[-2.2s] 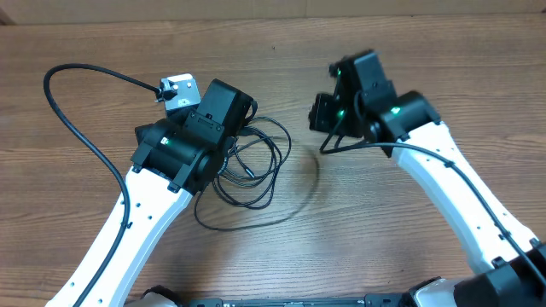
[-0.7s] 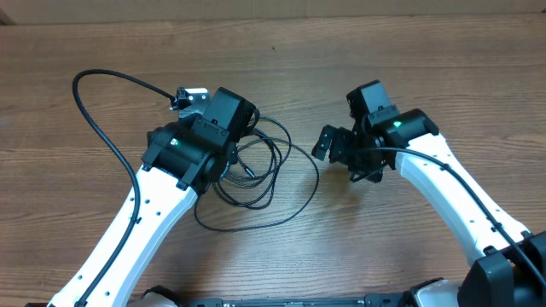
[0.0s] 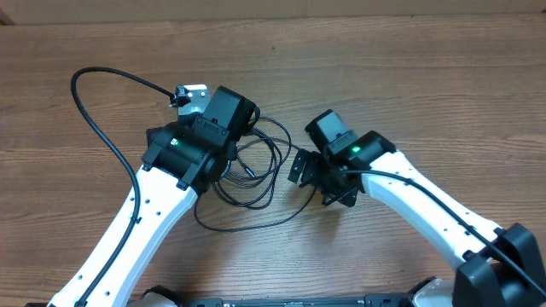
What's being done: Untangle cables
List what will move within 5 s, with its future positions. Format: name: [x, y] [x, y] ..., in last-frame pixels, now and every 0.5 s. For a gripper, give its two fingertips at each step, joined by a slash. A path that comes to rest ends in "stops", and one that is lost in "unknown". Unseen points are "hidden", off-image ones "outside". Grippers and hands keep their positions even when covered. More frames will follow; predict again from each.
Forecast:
thin black USB cable: [256, 183] [256, 183] [256, 183] [256, 183] [255, 183] [254, 183] [261, 180] [303, 166] [386, 162] [396, 162] [397, 162]
black USB cable with silver plug: [244, 167] [244, 167] [244, 167] [244, 167] [244, 167] [244, 167] [245, 166] [264, 159] [337, 149] [345, 148] [346, 148]
long black cable: [253, 159] [253, 159] [253, 159] [253, 159] [253, 159] [253, 159] [254, 158] [275, 156] [344, 146] [354, 145] [354, 145]
robot's right gripper: [294, 179]/[332, 195] [295, 187]/[331, 201] [301, 186]/[337, 202] [304, 187]/[337, 204] [308, 188]/[329, 199] [310, 193]/[310, 193] [324, 188]/[324, 188] [385, 160]/[385, 160] [478, 156]/[478, 156] [443, 128]/[470, 156] [423, 78]/[462, 98]

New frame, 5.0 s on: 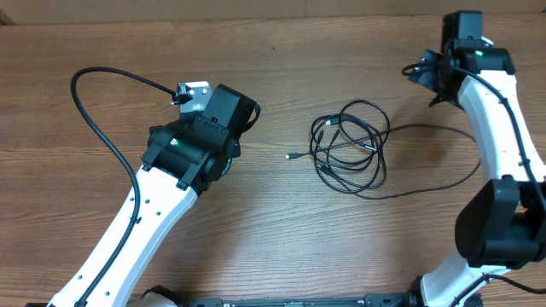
robot's right gripper: [420, 77]/[460, 97] [356, 97]/[398, 104] [337, 128]/[375, 133] [328, 144]/[363, 141] [334, 142]/[366, 127] [335, 147]/[362, 133] [348, 139]/[348, 139] [349, 133]/[349, 133] [357, 72]/[357, 72] [391, 36]/[391, 36] [365, 75]/[396, 73]

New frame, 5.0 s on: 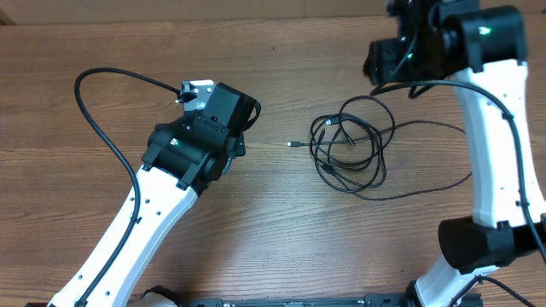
thin black USB cable: [396, 159] [396, 159] [396, 159] [396, 159] [396, 159] [396, 159] [396, 159] [395, 157] [394, 153] [398, 153] [406, 154]
black USB cable with silver plug: [346, 148] [346, 148] [346, 148] [346, 148] [346, 148] [346, 148] [345, 148] [342, 145] [344, 139] [355, 139] [378, 145]
long black cable: [355, 143] [355, 143] [355, 143] [355, 143] [355, 145] [355, 145] [354, 141] [359, 128] [369, 109] [391, 101] [423, 106]
robot's right gripper: [365, 75]/[396, 73] [343, 120]/[369, 121] [334, 138]/[363, 139] [330, 138]/[359, 136] [339, 138]/[346, 138] [343, 139]/[343, 139] [346, 98]/[346, 98] [382, 24]/[382, 24] outside outside outside

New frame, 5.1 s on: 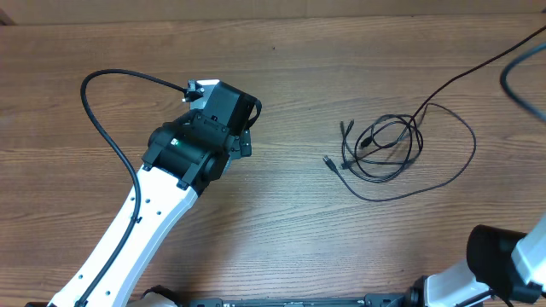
long black cable: [429, 107] [424, 111] [425, 123] [430, 126] [434, 128] stops
robot's right gripper: outside outside outside [543, 80]/outside [505, 79]/[543, 102] [418, 88]/[455, 108] [380, 106]/[411, 128] [388, 100]/[428, 103] [370, 105]/[407, 92] [363, 113]/[394, 97] [362, 120]/[388, 107]

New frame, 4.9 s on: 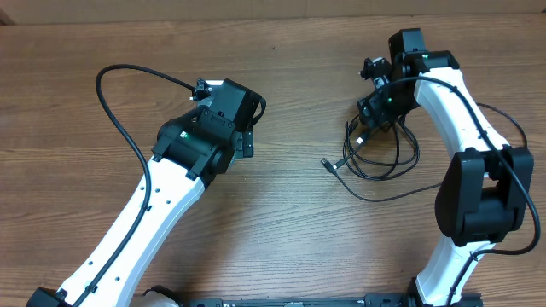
thin black USB cable: [409, 152] [409, 152] [409, 152] [408, 151] [400, 145] [393, 142] [397, 145] [398, 152] stops
black USB cable with silver plug: [381, 148] [381, 148] [381, 148] [381, 144] [374, 114] [373, 106] [382, 112] [378, 126] [367, 142] [365, 139] [365, 136]
long black cable: [435, 129] [435, 129] [435, 129] [434, 126] [412, 90] [404, 63] [421, 57] [416, 76] [403, 90] [403, 85] [404, 83]
robot's left gripper: [185, 135]/[234, 133] [185, 136]/[234, 134] [185, 136]/[234, 134] [185, 136]/[234, 134] [186, 134]/[235, 133] [190, 135]/[239, 134] [194, 134]/[242, 132] [198, 131]/[246, 128] [224, 118]/[271, 122] [285, 136]/[318, 156] [331, 138]/[349, 174]
robot's right gripper: [363, 121]/[389, 107] [360, 123]/[385, 111] [371, 119]/[372, 119] [373, 113]/[373, 113] [399, 32]/[399, 32] outside outside outside outside outside outside

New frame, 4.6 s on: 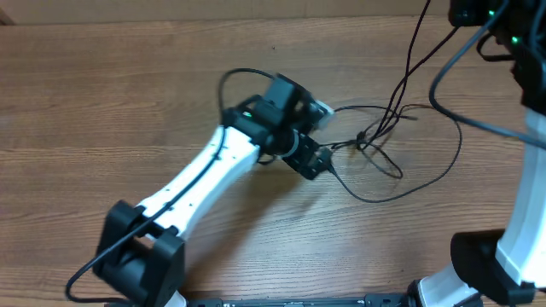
thin black USB cable: [394, 152] [394, 152] [394, 151] [394, 150] [390, 148] [384, 147] [375, 156] stops
black USB cable with silver plug: [365, 137] [365, 136] [365, 135] [362, 130] [334, 111] [287, 101] [317, 165] [322, 166] [328, 166] [333, 170] [333, 170]
long black cable: [404, 84] [404, 83] [402, 82] [405, 80] [413, 78] [445, 90] [453, 142] [463, 116] [469, 124] [475, 129] [500, 93]
robot's left gripper: [299, 141]/[329, 165] [331, 132]/[348, 169] [337, 124]/[348, 161] [349, 132]/[349, 133] [298, 106]/[298, 107] [178, 39]/[182, 40] [151, 52]/[164, 54] [167, 73]/[218, 90] [201, 85]/[244, 105] [211, 88]/[253, 108] [213, 91]/[255, 110]
robot's right gripper: outside outside outside outside [504, 4]/[504, 4] outside outside outside outside outside outside

